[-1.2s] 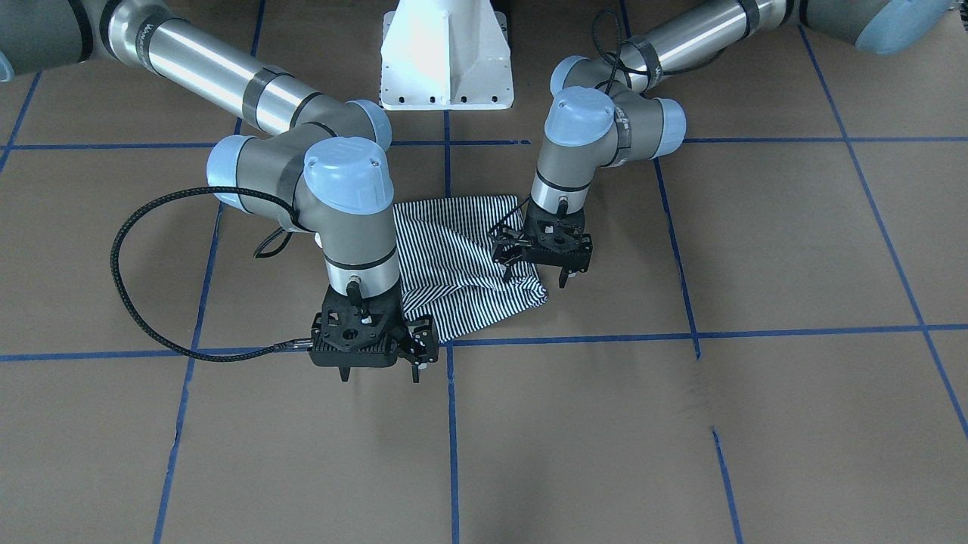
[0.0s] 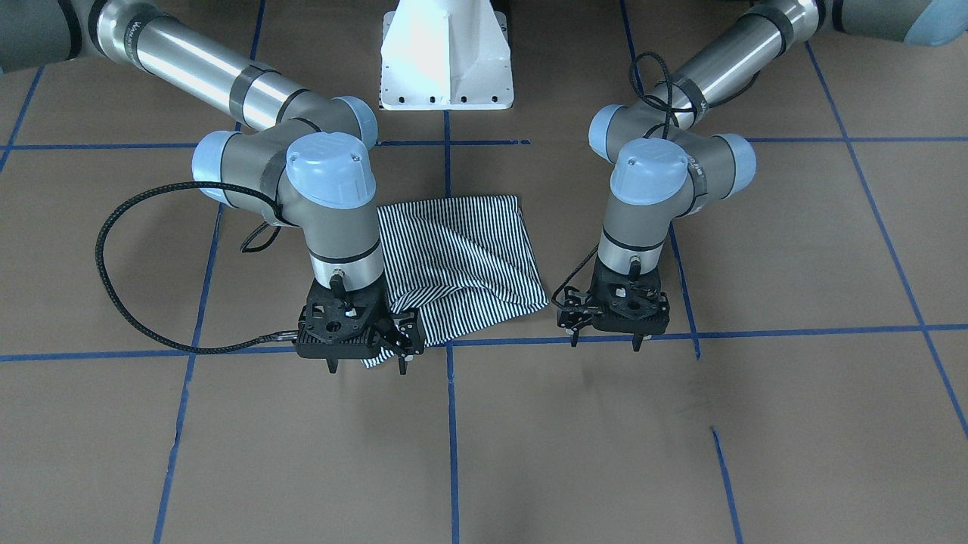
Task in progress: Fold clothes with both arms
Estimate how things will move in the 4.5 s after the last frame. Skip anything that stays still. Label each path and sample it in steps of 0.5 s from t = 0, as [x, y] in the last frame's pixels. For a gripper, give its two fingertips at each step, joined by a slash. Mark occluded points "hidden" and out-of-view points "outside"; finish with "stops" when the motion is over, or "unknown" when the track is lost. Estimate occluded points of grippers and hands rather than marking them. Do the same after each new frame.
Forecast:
robot's left gripper: [632, 348]/[575, 343] [676, 332]/[615, 318] [849, 326]/[778, 301] outside/[962, 270] outside outside outside stops
robot's right gripper: [401, 370]/[337, 369] [310, 378]/[244, 383] [67, 354]/outside outside outside outside outside outside stops

